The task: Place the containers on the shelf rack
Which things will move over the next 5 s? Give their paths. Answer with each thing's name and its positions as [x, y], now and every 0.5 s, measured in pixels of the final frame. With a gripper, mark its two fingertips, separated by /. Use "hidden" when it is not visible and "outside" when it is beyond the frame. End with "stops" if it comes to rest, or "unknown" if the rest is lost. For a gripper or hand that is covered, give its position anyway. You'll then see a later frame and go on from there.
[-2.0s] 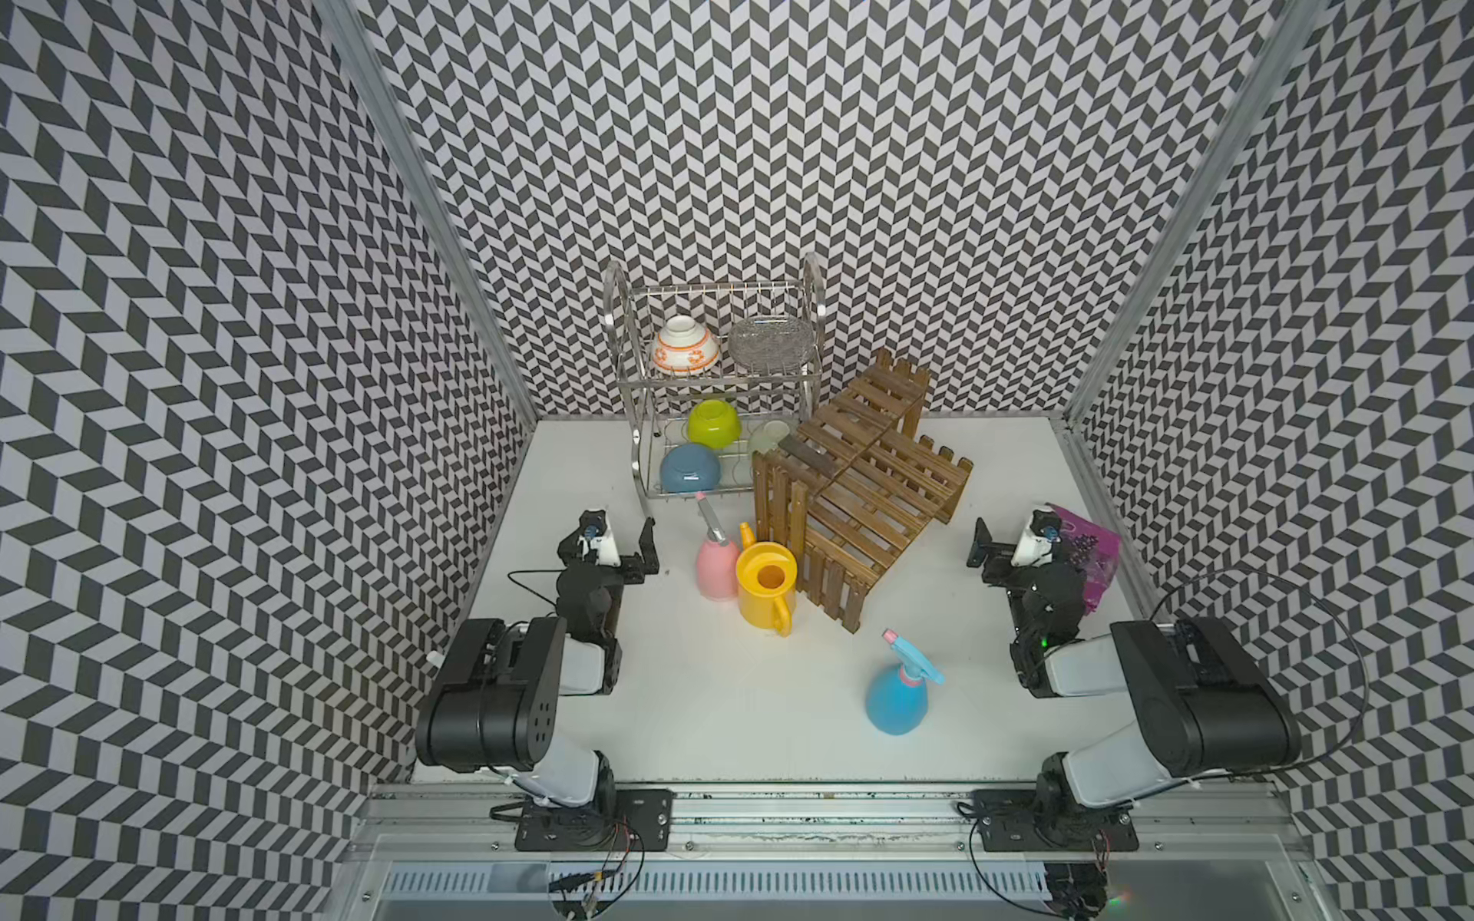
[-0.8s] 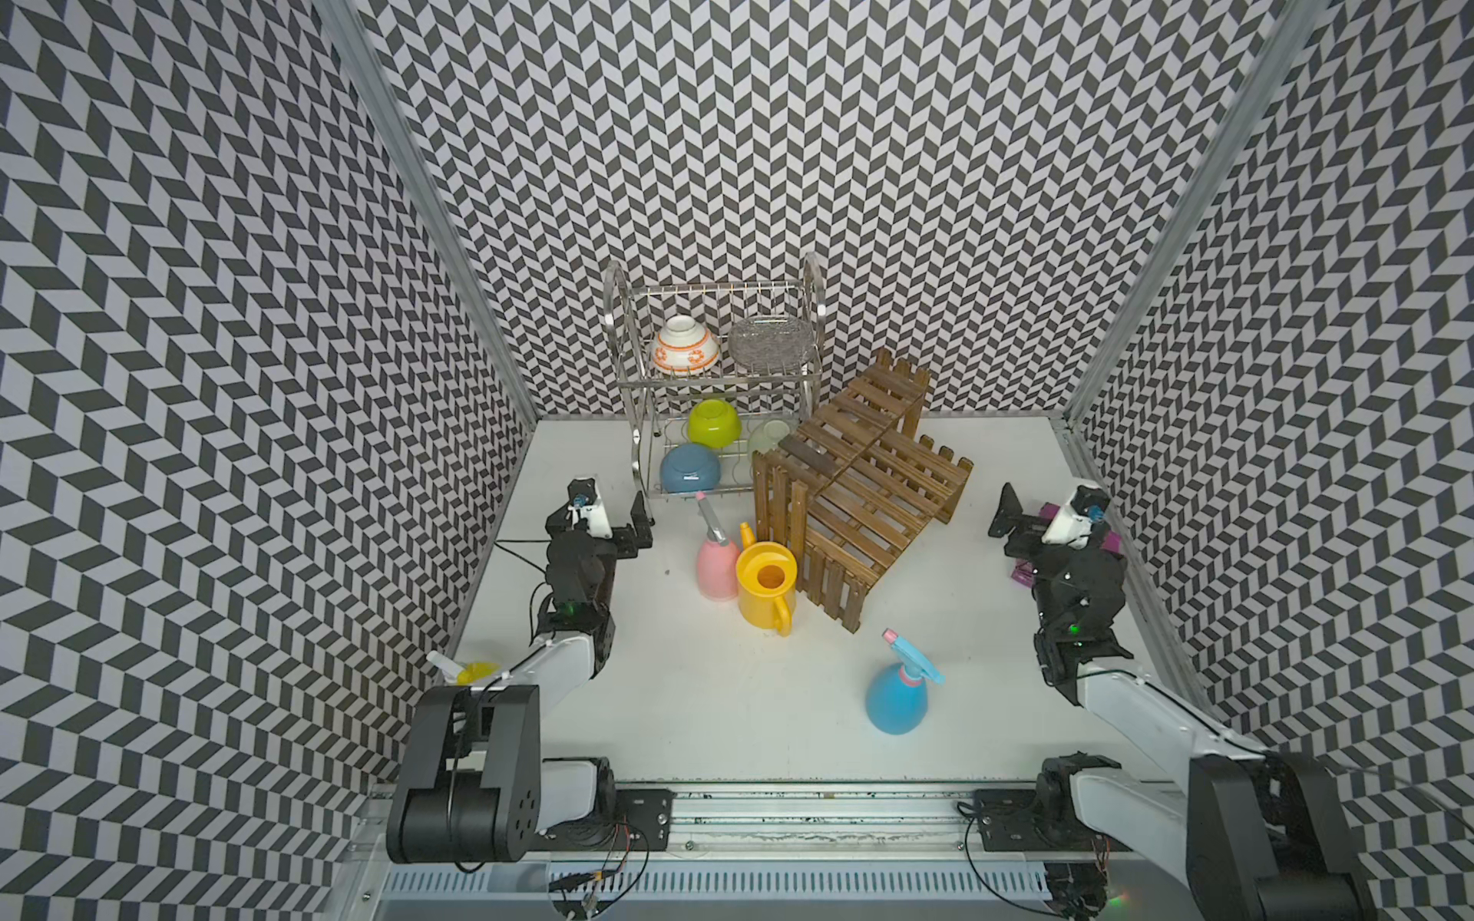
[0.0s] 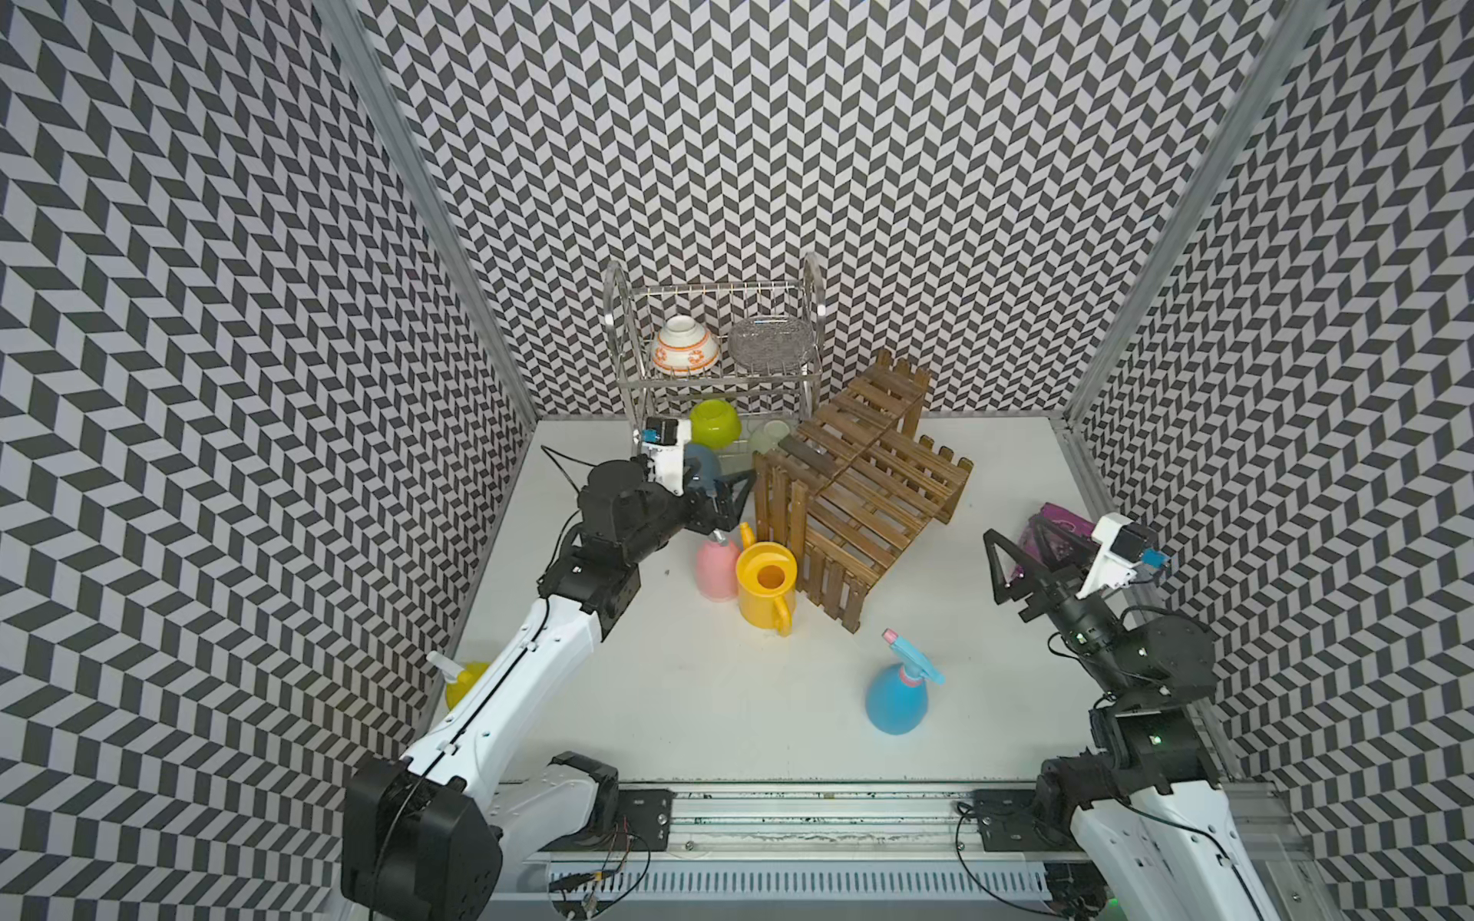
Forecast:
blue spray bottle: [900, 688] [900, 688] [900, 688] [900, 688] [900, 688] [900, 688] [901, 680] [903, 665] [905, 651] [898, 642] [885, 639]
robot's left gripper: [698, 461]/[750, 473] [715, 506]/[767, 538] [712, 511]/[764, 540] [711, 505]/[765, 536] [699, 500]/[756, 532] [702, 510]/[756, 543] [702, 512]/[755, 549] [719, 491]/[772, 539] [799, 538]/[831, 614] [832, 576]/[847, 659] [877, 601]/[882, 680]
robot's right gripper: [986, 532]/[1028, 519] [944, 578]/[976, 541] [905, 598]/[938, 566] [887, 606]/[932, 580] [874, 640]/[910, 611] [888, 651]/[915, 633] [889, 659]/[895, 654] [924, 645]/[931, 640] [954, 622]/[961, 617] [920, 601]/[926, 593] [902, 621]/[905, 609]

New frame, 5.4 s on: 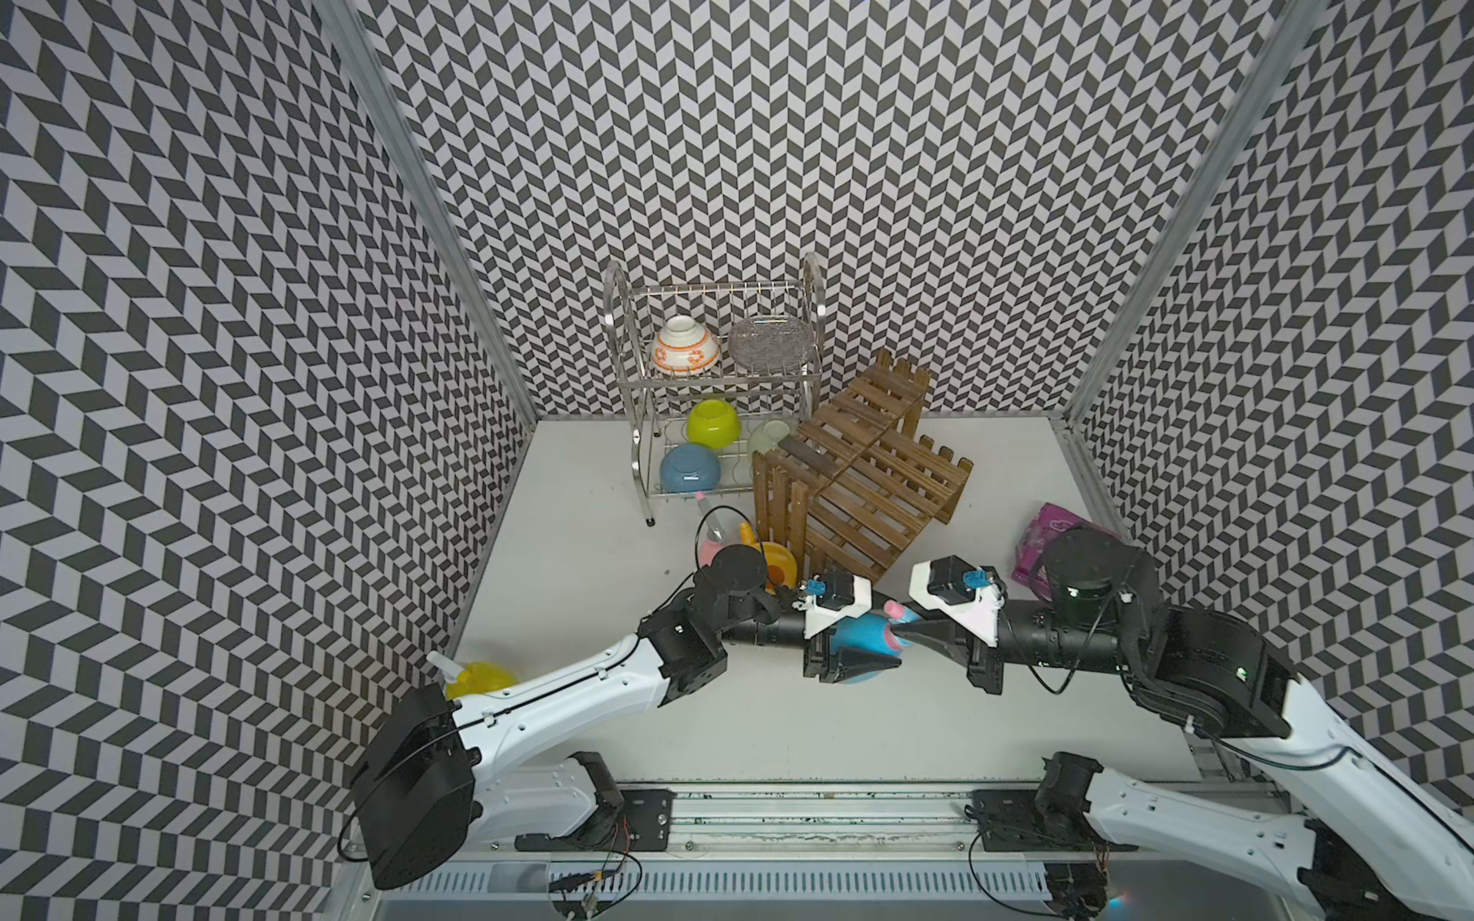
blue spray bottle: [875, 635] [877, 643] [876, 644] [874, 643] [867, 647] [860, 651] [880, 630] [907, 602] [945, 542] [962, 454] [914, 367]
robot's left gripper: [896, 604]/[899, 661] [903, 619]/[904, 644] [915, 619]/[915, 644] [906, 609]/[908, 636] [890, 604]/[892, 631] [889, 611]/[888, 639] [889, 596]/[888, 648] [770, 513]/[817, 599] [721, 509]/[784, 564] [698, 520]/[761, 568] [681, 532]/[743, 580]
robot's right gripper: [893, 629]/[895, 617] [894, 630]/[896, 618] [892, 629]/[895, 617] [897, 647]/[908, 596] [911, 648]/[920, 602] [895, 638]/[897, 619] [896, 625]/[899, 614] [942, 601]/[947, 591] [995, 535]/[1003, 530] [991, 446]/[1001, 442] [933, 322]/[941, 320]

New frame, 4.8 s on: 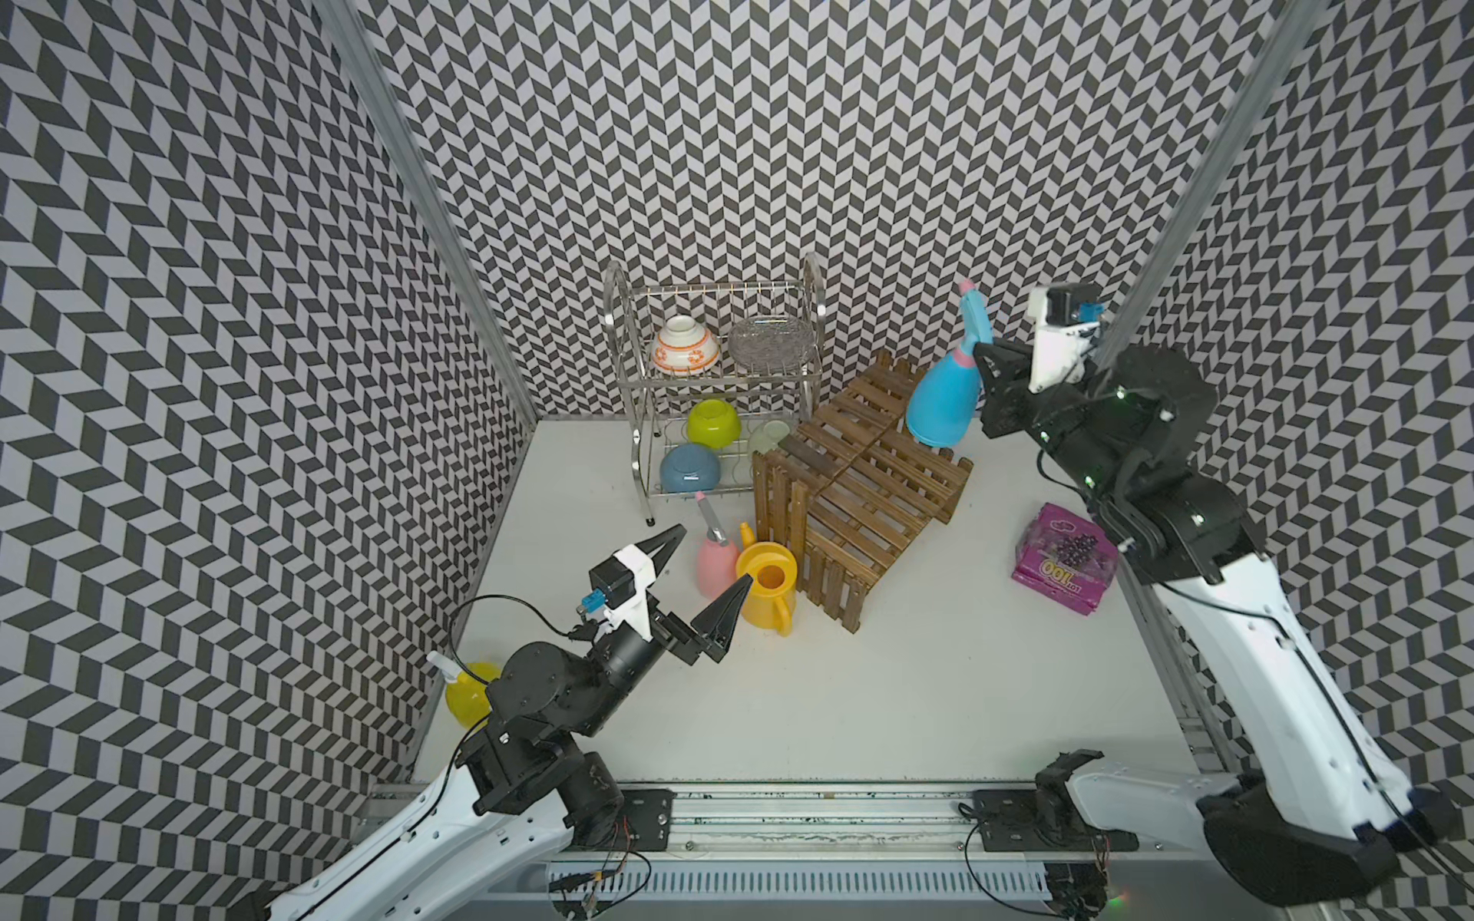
blue spray bottle: [951, 382] [895, 359] stops
robot's left gripper: [686, 528]/[749, 576] [673, 532]/[737, 579] [684, 531]/[748, 576] [685, 530]/[750, 575] [685, 530]/[750, 575] [687, 532]/[750, 576] [700, 555]/[754, 585] [703, 590]/[737, 588] [696, 518]/[720, 509] [688, 521]/[722, 508] [704, 510]/[723, 506]
robot's right gripper: [978, 347]/[987, 345] [908, 316]/[916, 313] [903, 315]/[911, 312] [898, 315]/[910, 310] [888, 318]/[914, 310] [901, 337]/[945, 323] [945, 522]/[982, 481] [900, 625]/[916, 587] [879, 641]/[898, 611] stops

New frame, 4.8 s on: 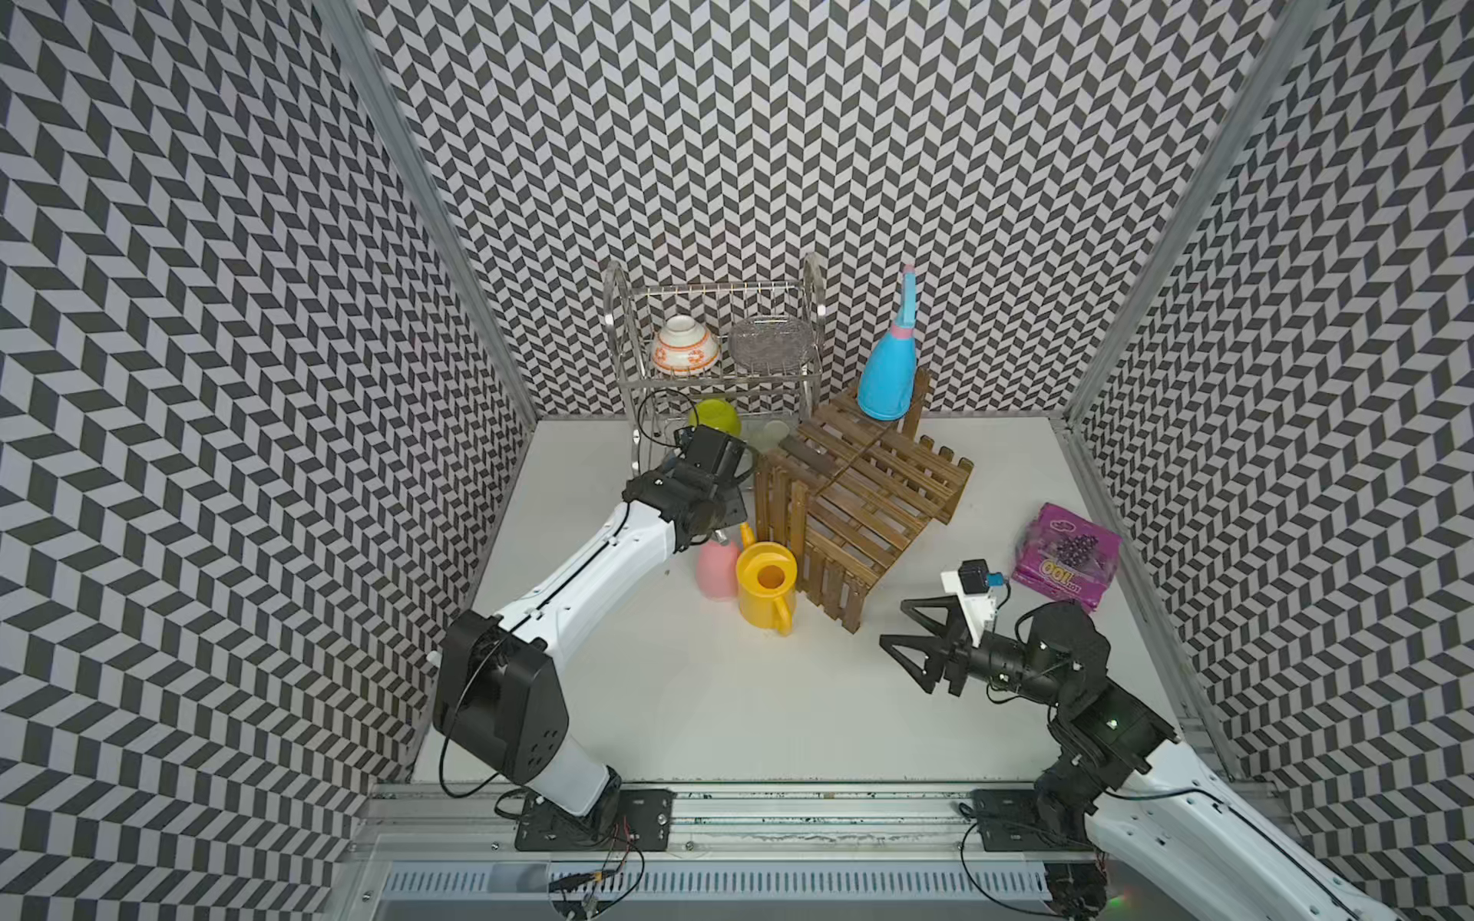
pink spray bottle: [719, 557] [712, 555] [675, 557] [709, 633] [771, 650] [799, 668] [811, 674] [828, 678] [865, 641] [881, 572] [872, 491]
robot's left gripper: [701, 510]/[732, 500] [698, 511]/[707, 509] [650, 522]/[662, 524] [710, 604]/[715, 616] [781, 627]/[782, 640] [812, 637]/[812, 651] [821, 644]/[821, 658] [831, 580]/[845, 657] [692, 542]/[736, 585] [695, 602]/[729, 603] [696, 610]/[726, 606]
robot's right gripper: [881, 640]/[901, 608] [879, 639]/[900, 607] [878, 654]/[888, 613] [876, 731]/[856, 649] [819, 696]/[815, 627] [818, 673]/[818, 630] [818, 661]/[818, 657] [846, 666]/[846, 659] [915, 635]/[917, 629] [932, 572]/[935, 566] [924, 466]/[927, 463]

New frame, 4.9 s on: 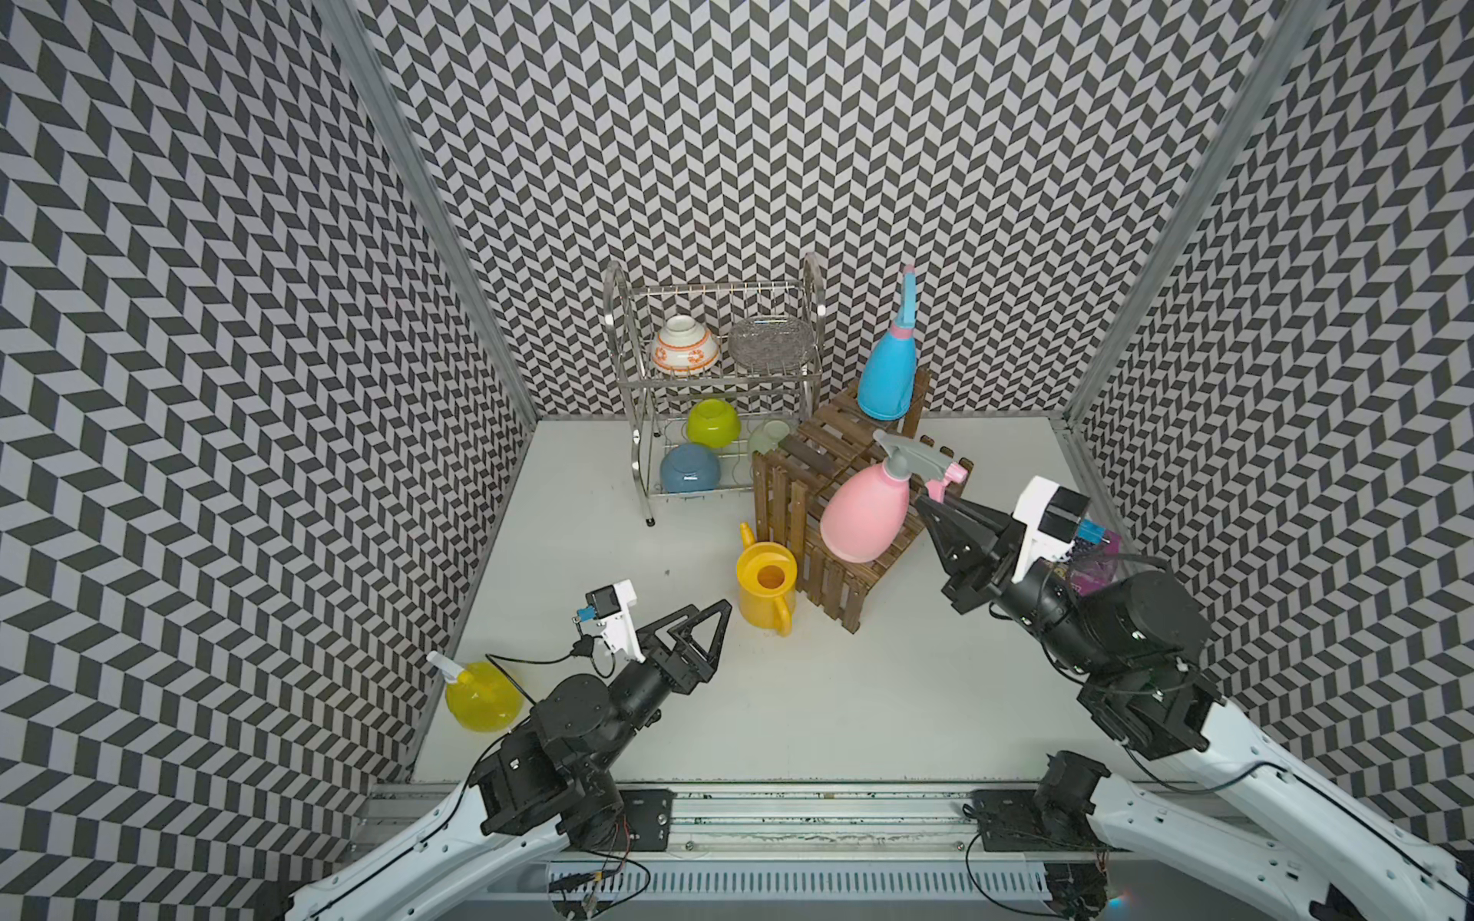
pink spray bottle: [875, 502] [860, 444] [845, 405] [834, 408] stops
robot's left gripper: [696, 608]/[728, 605] [691, 616]/[719, 610] [691, 618]/[719, 612] [690, 618]/[718, 611] [689, 618]/[719, 610] [694, 611]/[724, 606] [696, 596]/[725, 593] [709, 584]/[754, 572] [709, 575]/[760, 563] [721, 576]/[758, 571] [735, 580]/[764, 576]
robot's right gripper: [921, 495]/[925, 491] [904, 408]/[908, 405] [877, 383]/[881, 380] [859, 382]/[863, 380] [841, 392]/[856, 380] [851, 409]/[884, 382] [916, 477]/[950, 438] [921, 596]/[934, 551] [924, 610]/[937, 566] stops

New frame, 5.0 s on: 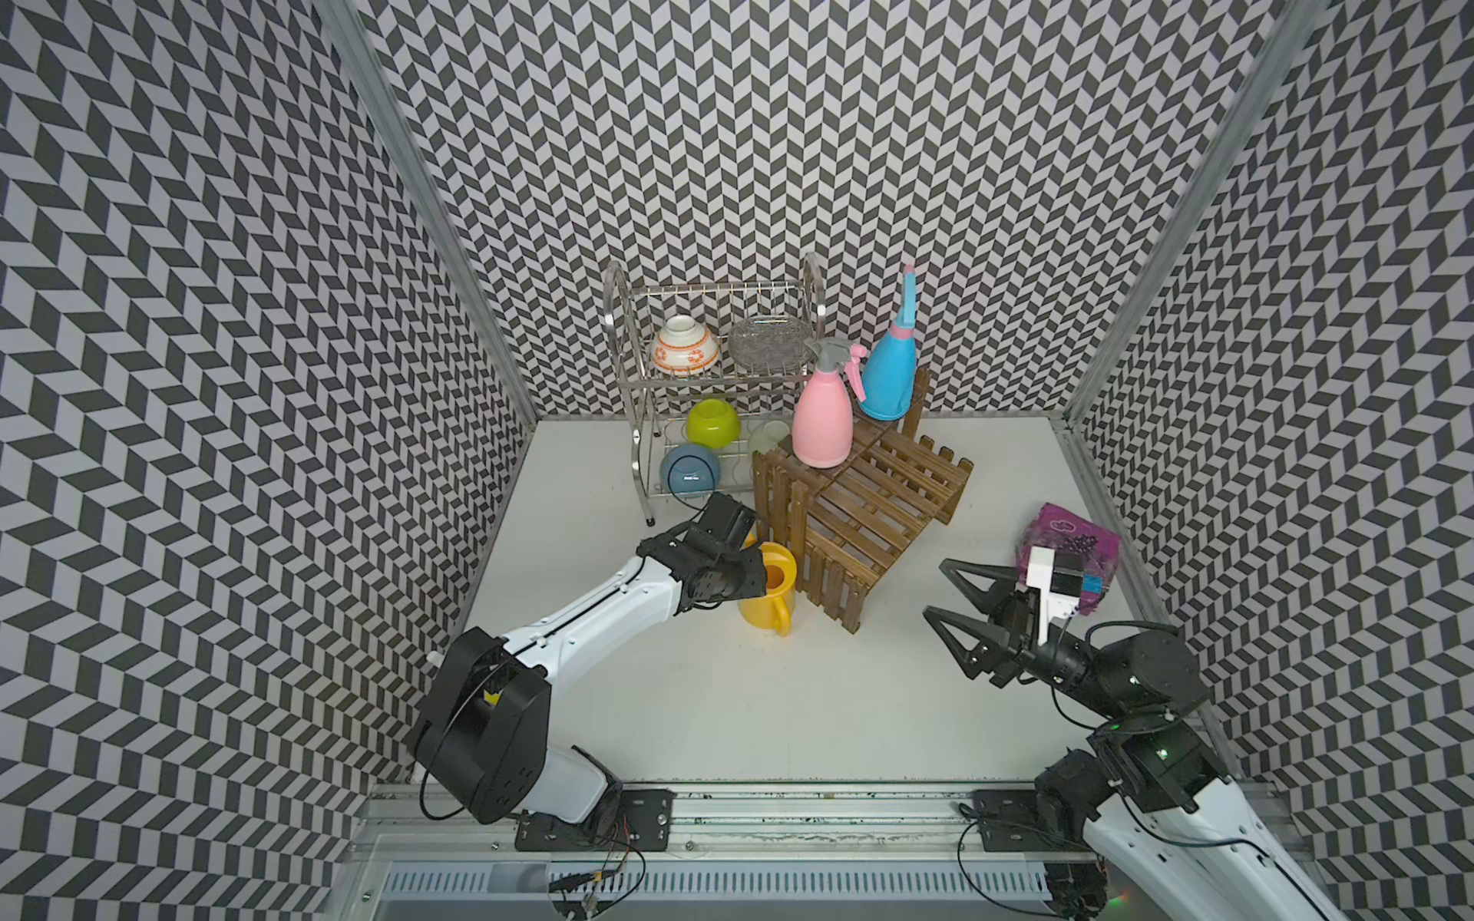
yellow watering can: [767, 583] [765, 583] [742, 610] [738, 613] [739, 616] [742, 617] [743, 622] [760, 628] [785, 627] [816, 606] [842, 584]
robot's left gripper: [735, 580]/[764, 576] [732, 583]/[752, 581] [706, 614]/[726, 610] [698, 625]/[717, 619] [700, 629]/[720, 623] [704, 632]/[723, 625] [699, 639]/[730, 628] [684, 591]/[724, 578] [642, 550]/[673, 551] [644, 569]/[672, 563] [661, 584]/[688, 571]
robot's right gripper: [926, 607]/[942, 565] [924, 609]/[940, 567] [906, 633]/[915, 589] [820, 713]/[825, 662] [741, 702]/[765, 667] [747, 673]/[767, 654] [745, 668]/[753, 660] [779, 666]/[787, 657] [812, 676]/[818, 666] [849, 645]/[854, 637] [876, 626]/[882, 618]

